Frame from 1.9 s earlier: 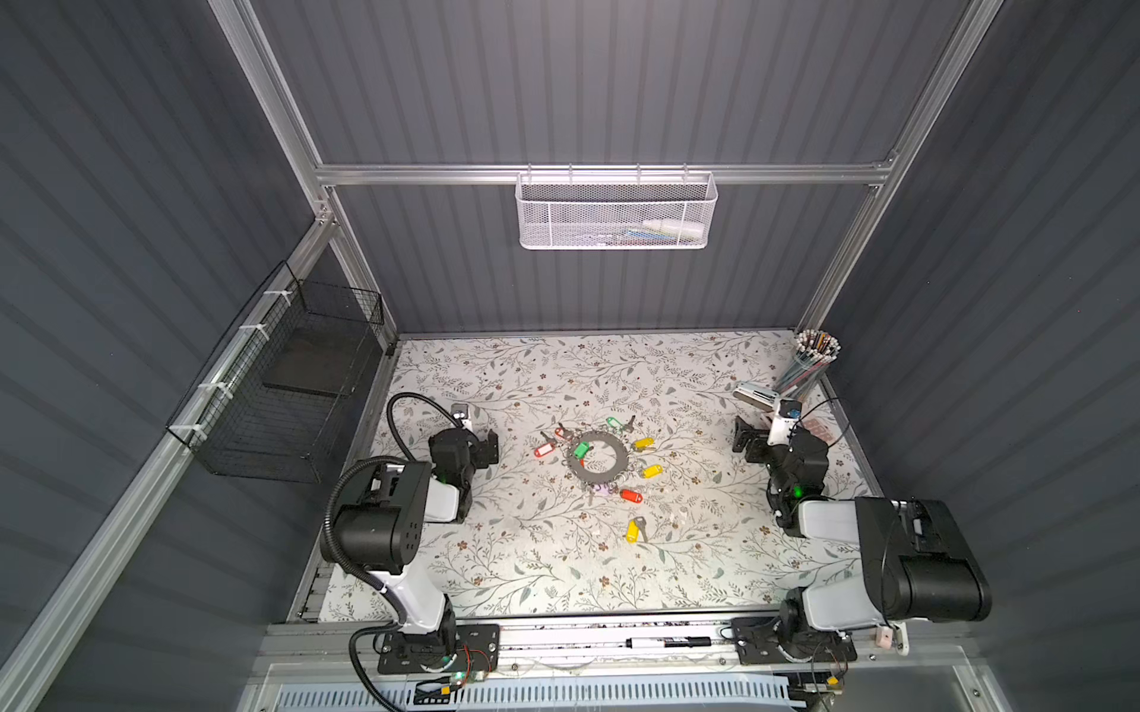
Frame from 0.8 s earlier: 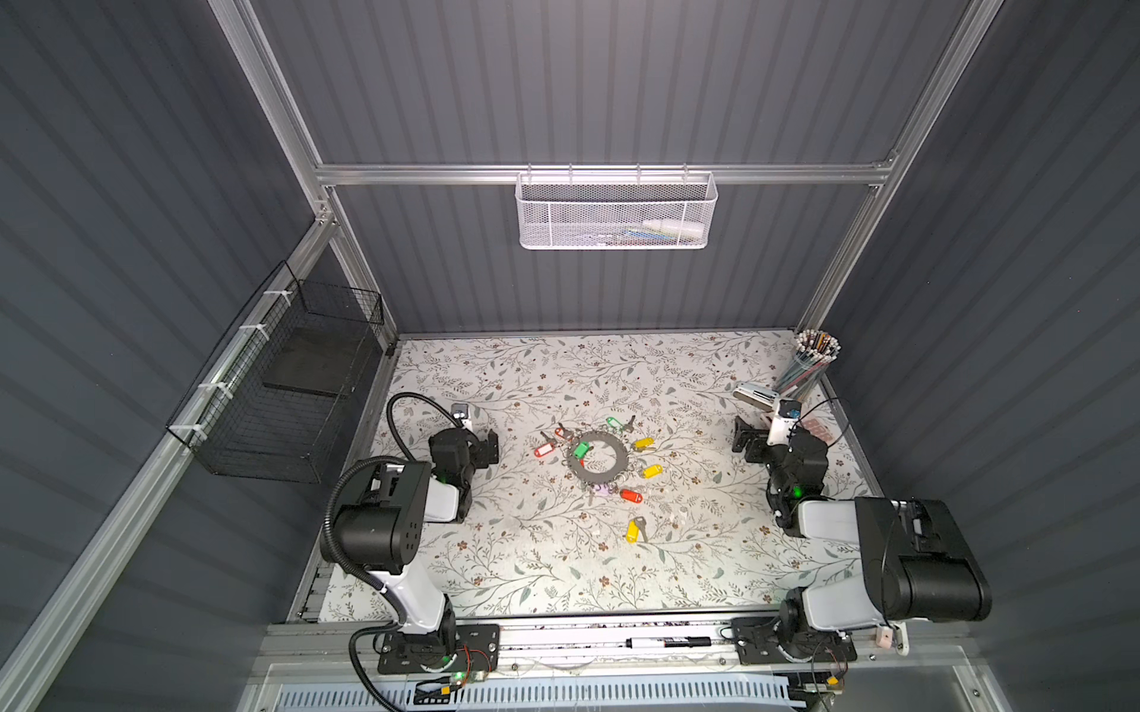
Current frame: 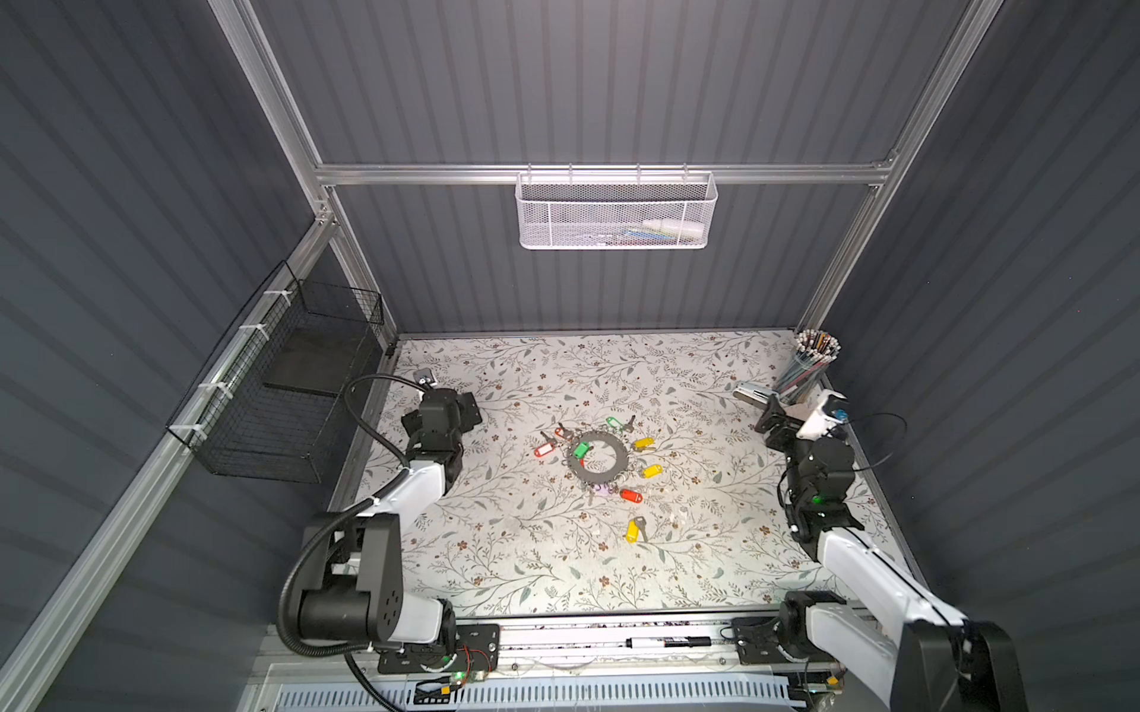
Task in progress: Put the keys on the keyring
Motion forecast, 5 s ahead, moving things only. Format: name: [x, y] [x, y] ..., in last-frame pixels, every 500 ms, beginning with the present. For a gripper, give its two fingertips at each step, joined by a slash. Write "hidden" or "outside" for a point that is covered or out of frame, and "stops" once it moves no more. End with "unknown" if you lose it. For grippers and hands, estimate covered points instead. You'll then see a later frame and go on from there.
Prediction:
robot's left gripper: [419, 412]/[462, 397] [440, 438]/[480, 417] [527, 473]/[553, 468] [556, 476]/[575, 475] [562, 468]/[575, 466] [565, 470]/[571, 465] [564, 467]/[567, 464] [565, 464]/[566, 464] [566, 455]/[566, 455] [590, 426]/[591, 426] [613, 415]/[613, 415]
robot's right gripper: [778, 397]/[823, 413] [785, 405]/[818, 434] [712, 422]/[749, 437] [650, 443]/[685, 446] [638, 449]/[673, 450] [633, 451]/[666, 452] [631, 453]/[664, 453] [628, 454]/[661, 454] [626, 451]/[659, 451] [645, 429]/[676, 433] [653, 422]/[682, 423]

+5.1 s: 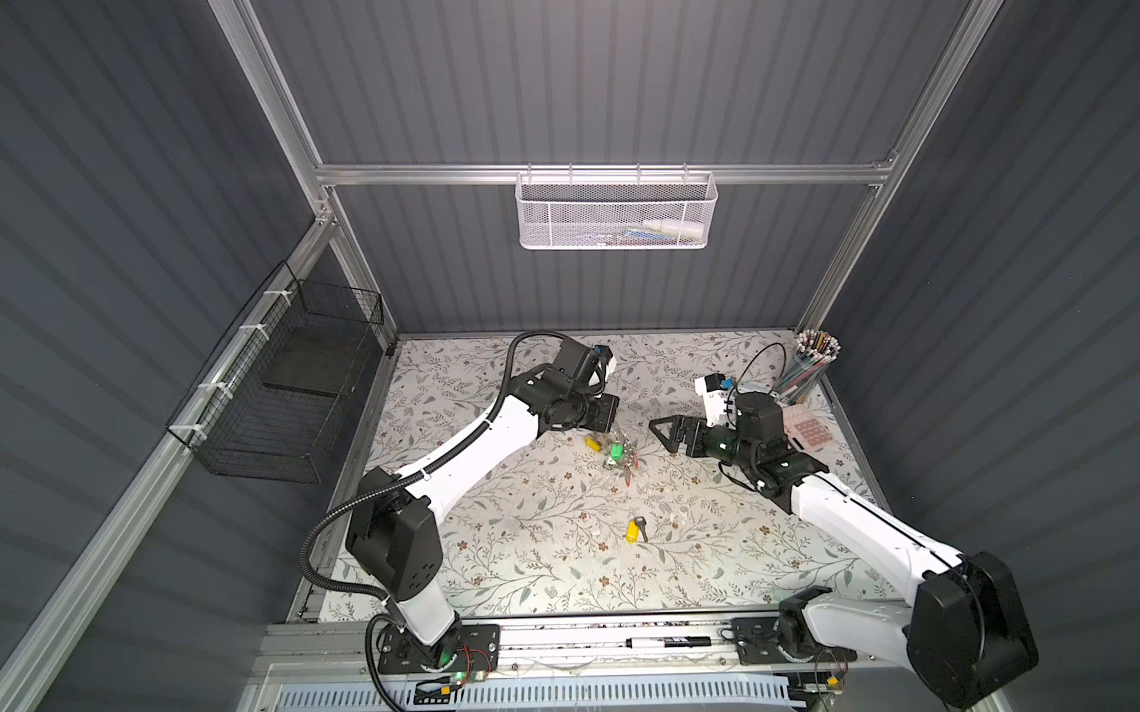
large metal keyring with tagged keys: [616, 450] [626, 459] [637, 446] [634, 449] [634, 445] [647, 447] [647, 449] stops
robot's left gripper: [613, 415]/[613, 415] [619, 423]/[620, 423] [619, 411]/[620, 412] [626, 421]/[626, 421] [632, 414]/[632, 414] [637, 415]/[638, 415] [640, 416]/[641, 417] [641, 416]/[641, 417] [641, 416]/[641, 417] [629, 413]/[633, 418] [617, 403]/[624, 417]
robot's right gripper: [652, 423]/[681, 424] [650, 417]/[668, 410] [653, 409]/[663, 400] [655, 406]/[660, 398] [654, 406]/[655, 400] [650, 410]/[650, 404] [646, 413]/[646, 409] [645, 411]/[645, 411] [646, 411]/[646, 411] [647, 417]/[647, 417] [650, 422]/[650, 422]

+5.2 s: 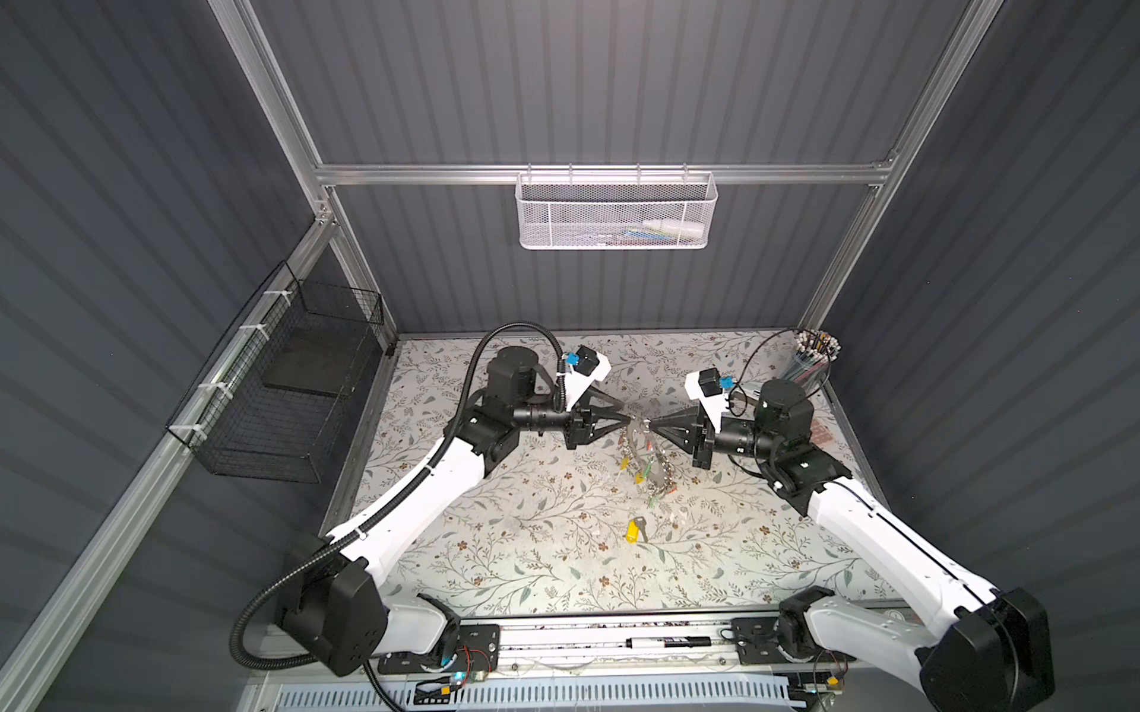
robot's left gripper: [624, 407]/[629, 420] [634, 426]/[638, 441] [633, 419]/[637, 435] [644, 419]/[647, 434] [643, 424]/[644, 428] [645, 427]/[645, 428] [640, 425]/[640, 426] [645, 417]/[645, 418] [651, 408]/[652, 409] stops
robot's right gripper: [651, 424]/[651, 424] [650, 427]/[650, 427] [650, 428]/[650, 428] [650, 427]/[650, 427] [650, 427]/[650, 427] [650, 426]/[650, 426] [665, 409]/[671, 397] [675, 410]/[680, 401] [666, 419]/[668, 411] [669, 420]/[676, 410] [682, 410]/[687, 400]

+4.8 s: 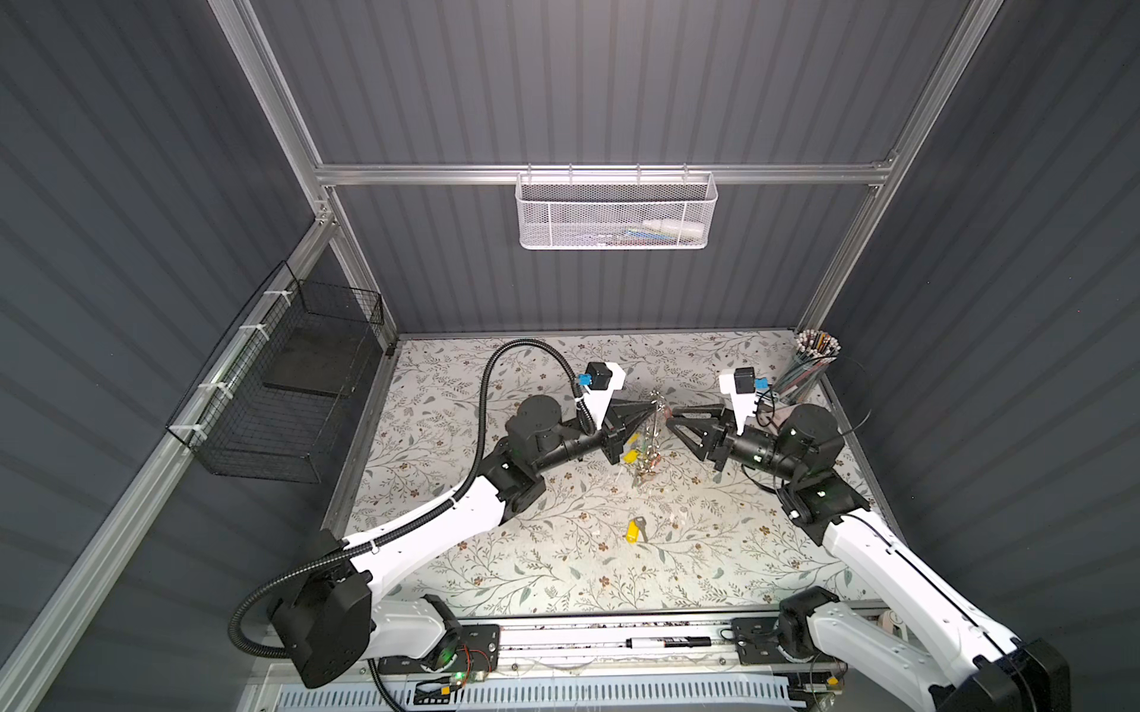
large metal keyring with tagged keys: [650, 438] [661, 453] [657, 447] [657, 450] [662, 455] [657, 453] [644, 462] stops
robot's left gripper: [655, 407]/[655, 407] [656, 410]/[656, 410] [657, 409]/[657, 409] [658, 411]/[659, 411] [658, 411]/[658, 411] [640, 403]/[645, 409] [627, 397]/[636, 415] [640, 423]/[644, 439] [648, 427]/[649, 431] stops
robot's right gripper: [668, 421]/[674, 411] [685, 408]/[686, 398] [675, 407]/[674, 401] [665, 410]/[664, 406] [662, 409]/[662, 409] [661, 413]/[661, 413] [657, 427]/[657, 427] [654, 431]/[654, 431] [652, 430]/[652, 430] [653, 429]/[653, 429] [656, 427]/[659, 415]

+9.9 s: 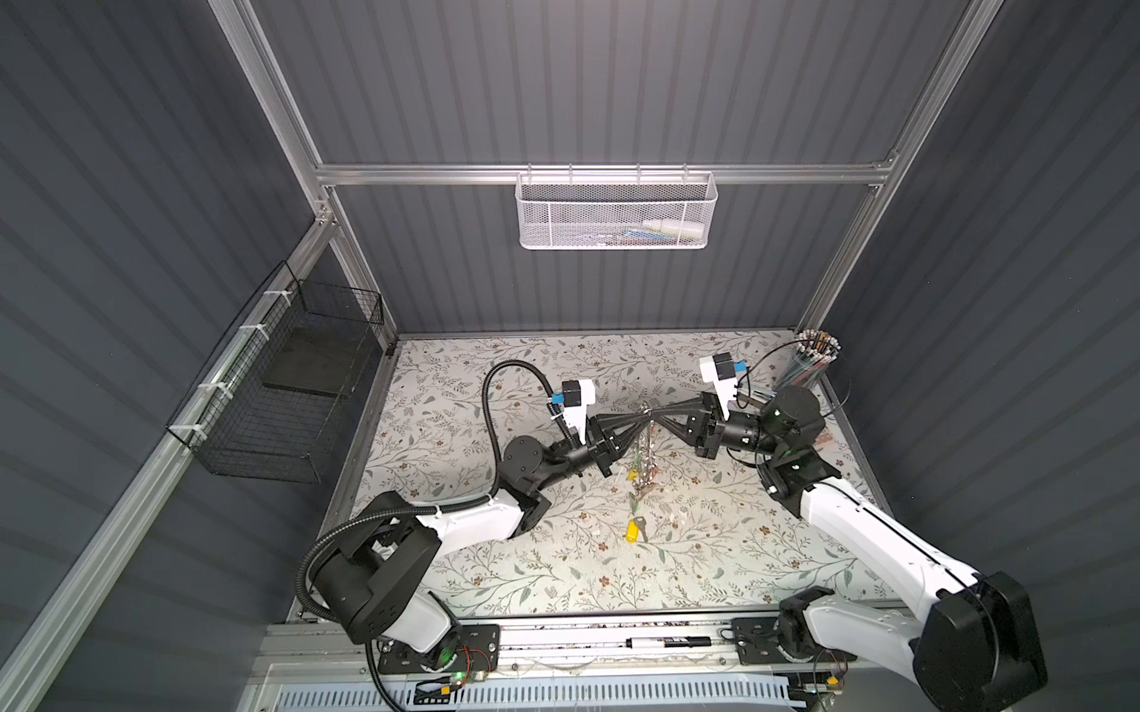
large metal keyring with tagged keys: [641, 456] [639, 457] [639, 463] [638, 470] [639, 469] [641, 467] [639, 464] [643, 468] [662, 470] [644, 454] [633, 448]
robot's left gripper: [648, 417]/[648, 417] [617, 406]/[626, 421] [635, 424]/[640, 439] [640, 425]/[643, 438] [643, 422]/[645, 433] [645, 426]/[646, 429] [645, 426]/[645, 426] [643, 427]/[643, 427] [651, 431]/[651, 431] [644, 428]/[644, 428] [636, 424]/[636, 424]
robot's right gripper: [652, 414]/[652, 414] [653, 423]/[653, 423] [653, 426]/[653, 426] [652, 427]/[652, 427] [651, 428]/[651, 428] [651, 427]/[651, 427] [651, 428]/[651, 423] [667, 423]/[669, 409] [686, 391]/[694, 391] [682, 422]/[691, 425] [665, 419]/[670, 417]

